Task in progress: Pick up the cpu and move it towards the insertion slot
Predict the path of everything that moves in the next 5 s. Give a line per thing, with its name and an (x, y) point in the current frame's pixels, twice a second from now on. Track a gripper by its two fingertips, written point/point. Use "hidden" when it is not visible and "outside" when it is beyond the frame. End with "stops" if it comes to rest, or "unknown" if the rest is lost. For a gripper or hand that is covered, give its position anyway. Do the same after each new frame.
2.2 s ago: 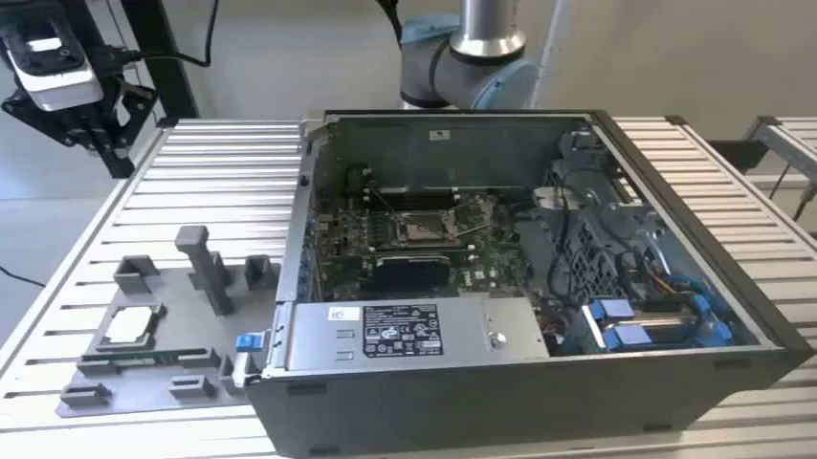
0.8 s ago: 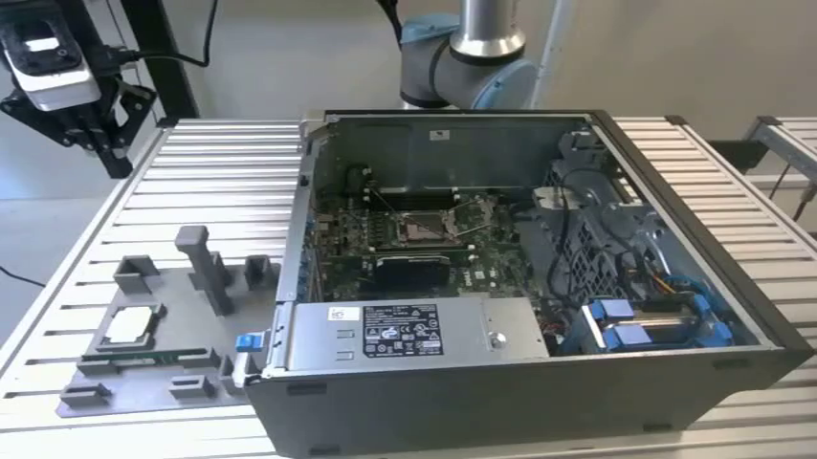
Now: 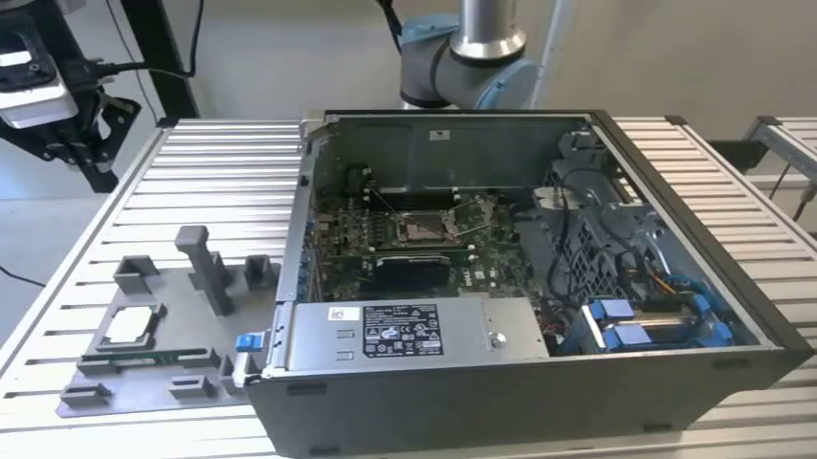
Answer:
black robot gripper: (102, 191)/(110, 190) (89, 200)/(98, 198) (82, 204)/(91, 202) (74, 205)/(93, 203) (61, 203)/(104, 202) (57, 203)/(107, 201) (54, 203)/(109, 201) (53, 203)/(110, 202) (54, 205)/(110, 203) (55, 207)/(111, 204) (58, 211)/(114, 209)

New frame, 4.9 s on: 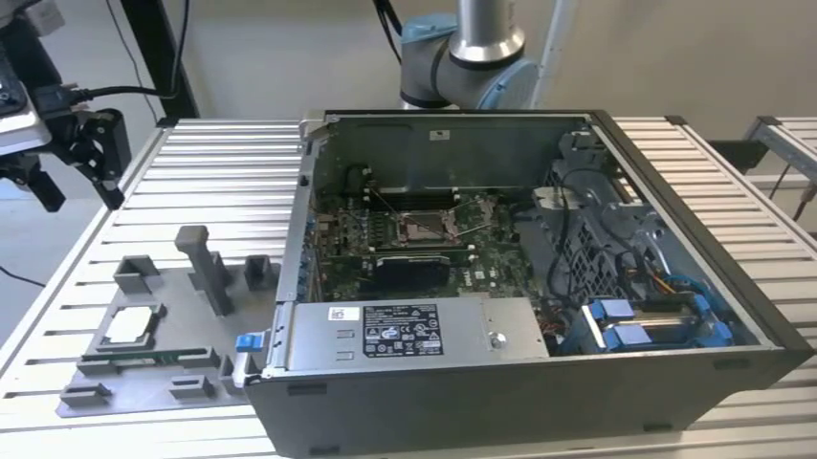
black robot gripper: (57, 209)/(114, 208) (61, 215)/(116, 213) (62, 218)/(117, 215) (65, 221)/(119, 219) (68, 225)/(121, 223) (71, 230)/(124, 227) (74, 235)/(127, 233) (77, 241)/(129, 239) (80, 246)/(131, 245) (84, 252)/(134, 251) (87, 259)/(137, 256)

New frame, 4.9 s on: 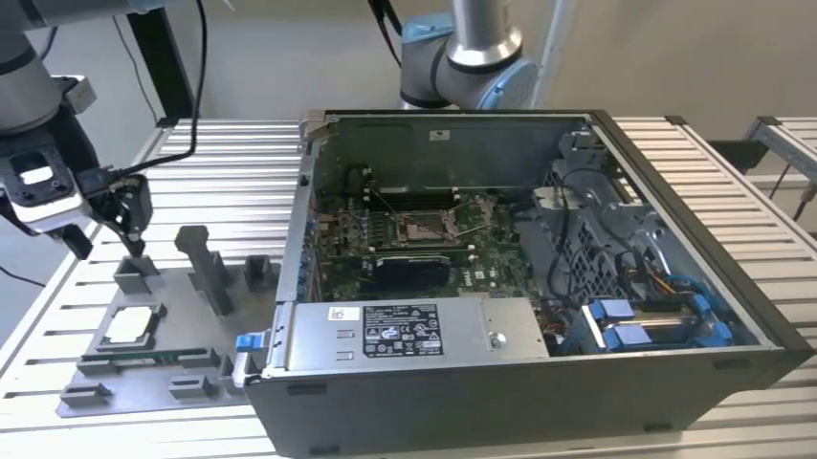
black robot gripper: (87, 258)/(137, 255) (89, 262)/(140, 260) (92, 267)/(143, 265) (95, 271)/(145, 269) (98, 275)/(148, 274) (102, 280)/(151, 278) (104, 285)/(152, 282) (104, 291)/(152, 288) (101, 301)/(149, 298) (98, 312)/(146, 311) (98, 318)/(147, 317)

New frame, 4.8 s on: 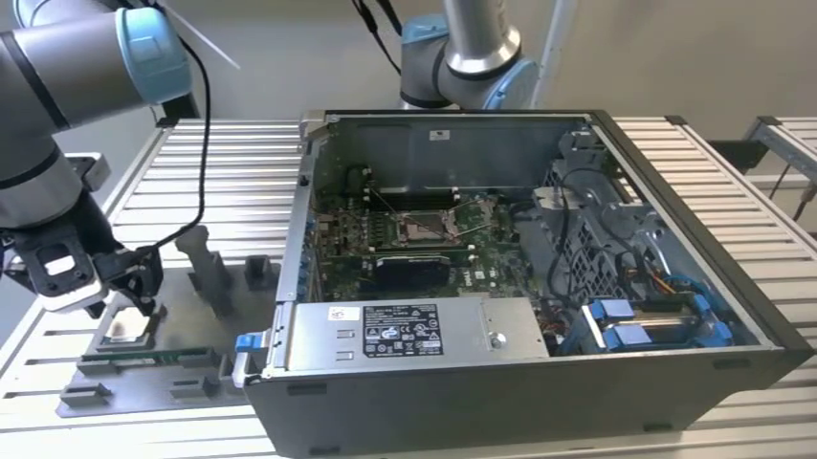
black robot gripper: (98, 316)/(147, 315) (98, 322)/(147, 320) (99, 326)/(148, 324) (101, 329)/(149, 327) (102, 331)/(151, 329) stops

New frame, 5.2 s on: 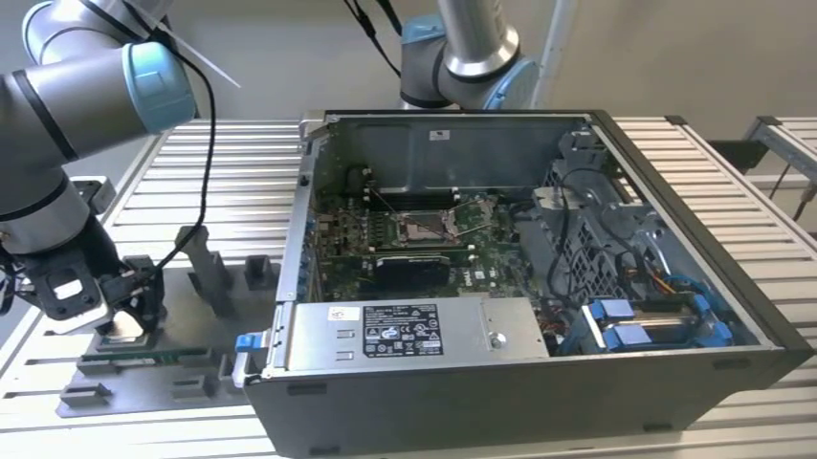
silver CPU chip: (129, 324) (127, 322) (124, 319) (119, 314) (114, 309) (110, 304) (105, 298) (100, 292) (97, 287) (94, 283) (91, 279)
black robot gripper: (107, 334)/(147, 331) (106, 332)/(146, 330) (103, 329)/(144, 327) (99, 324)/(140, 322) (95, 318)/(136, 317) (90, 313)/(131, 312) (86, 307)/(127, 306) (81, 301)/(123, 300) (77, 296)/(119, 294) (74, 291)/(117, 290) (70, 287)/(114, 286)

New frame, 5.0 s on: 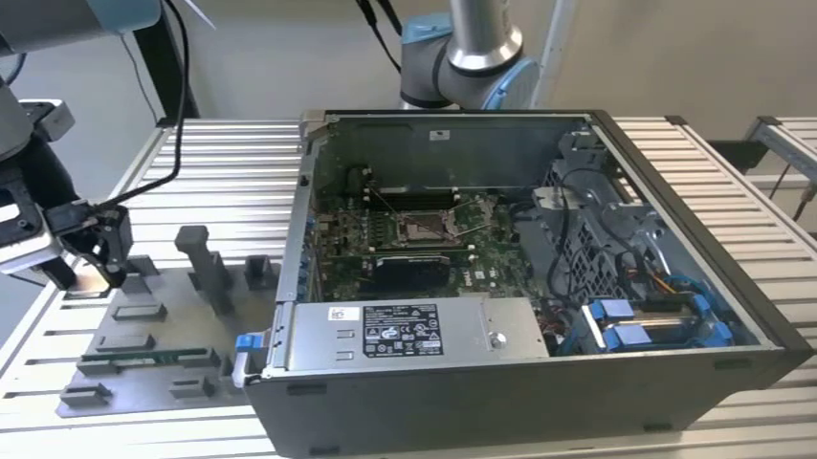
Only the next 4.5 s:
silver CPU chip: (91, 279) (87, 275) (83, 271) (81, 270) (79, 268) (72, 259) (65, 250) (60, 244) (54, 237) (47, 229)
black robot gripper: (70, 287)/(114, 286) (66, 283)/(110, 281) (62, 279)/(107, 276) (61, 277)/(105, 275) (59, 275)/(103, 273) (51, 267)/(97, 264) (43, 256)/(89, 254) (37, 249)/(85, 247) (31, 242)/(80, 240) (24, 235)/(74, 233)

